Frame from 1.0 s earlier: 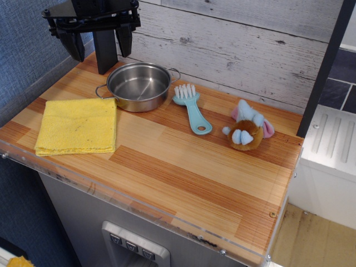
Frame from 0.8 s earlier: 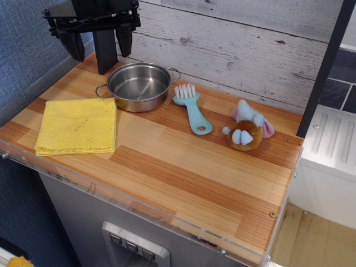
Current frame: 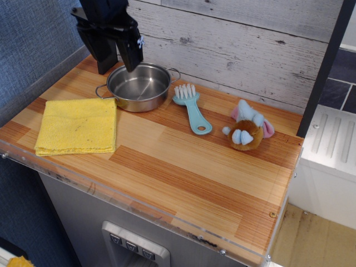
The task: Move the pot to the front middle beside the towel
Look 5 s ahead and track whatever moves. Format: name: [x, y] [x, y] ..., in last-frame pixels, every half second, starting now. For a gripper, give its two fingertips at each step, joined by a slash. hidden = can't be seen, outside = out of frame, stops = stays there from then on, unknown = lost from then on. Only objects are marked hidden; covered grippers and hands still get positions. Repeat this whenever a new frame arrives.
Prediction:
steel pot with two handles: [139, 87] [139, 87] [139, 87] [139, 87] [139, 87] [136, 87] [127, 82] [121, 44] [123, 46] [126, 91] [146, 142]
black robot gripper: [102, 61]/[131, 71] [116, 71]/[137, 88] [130, 85]/[149, 110] [136, 91]/[151, 112] [141, 96]/[153, 114] [143, 104]/[147, 111] [135, 99]/[139, 104] [131, 63]/[134, 68] [131, 68]/[134, 74] [127, 118]/[130, 125] [146, 171]/[149, 180]

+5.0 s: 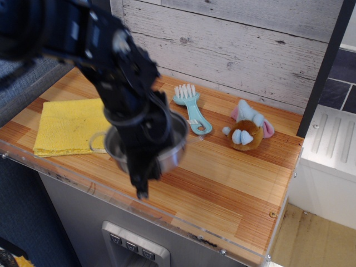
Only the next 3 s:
steel pot with two handles: [146, 142] [155, 160] stops
black robot gripper: [146, 171]/[149, 180] [153, 188]/[155, 198] [154, 189]/[156, 199] [150, 170]/[152, 194] [147, 152]/[149, 178] [141, 116]/[145, 141] [138, 100]/[142, 125]

